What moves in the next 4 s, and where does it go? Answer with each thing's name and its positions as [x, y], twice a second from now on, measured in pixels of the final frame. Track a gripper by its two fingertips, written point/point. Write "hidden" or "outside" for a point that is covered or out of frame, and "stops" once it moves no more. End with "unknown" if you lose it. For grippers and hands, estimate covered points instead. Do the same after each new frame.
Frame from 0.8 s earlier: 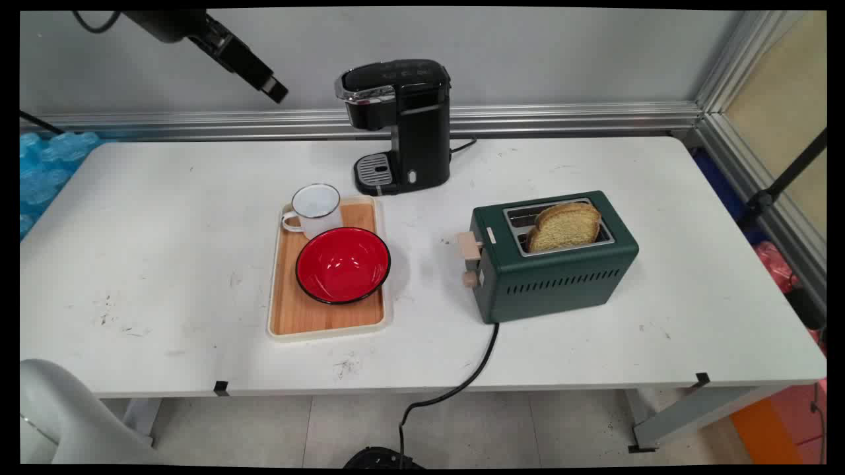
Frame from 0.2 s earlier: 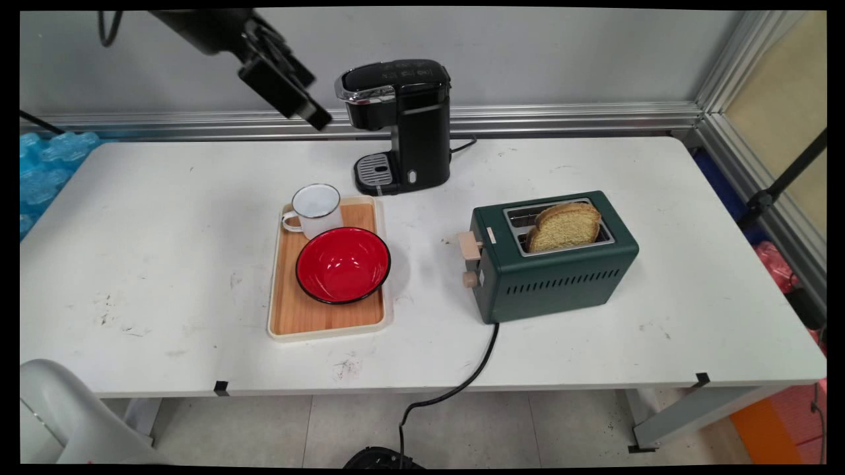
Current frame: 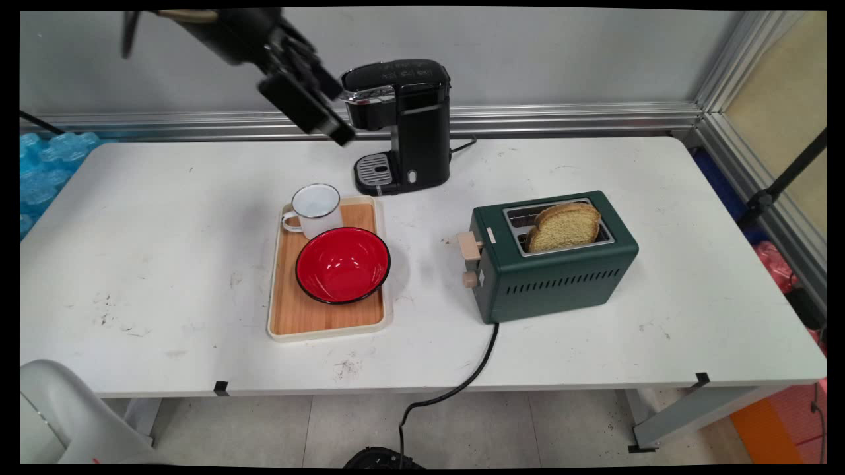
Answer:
black robot gripper: [347, 142]/[338, 94] [406, 192]/[403, 135] [441, 230]/[440, 176] [458, 245]/[455, 203] [463, 241]/[460, 224] [465, 242]/[463, 234] [467, 249]/[464, 241] [465, 256]/[463, 248] [465, 261]/[463, 253]

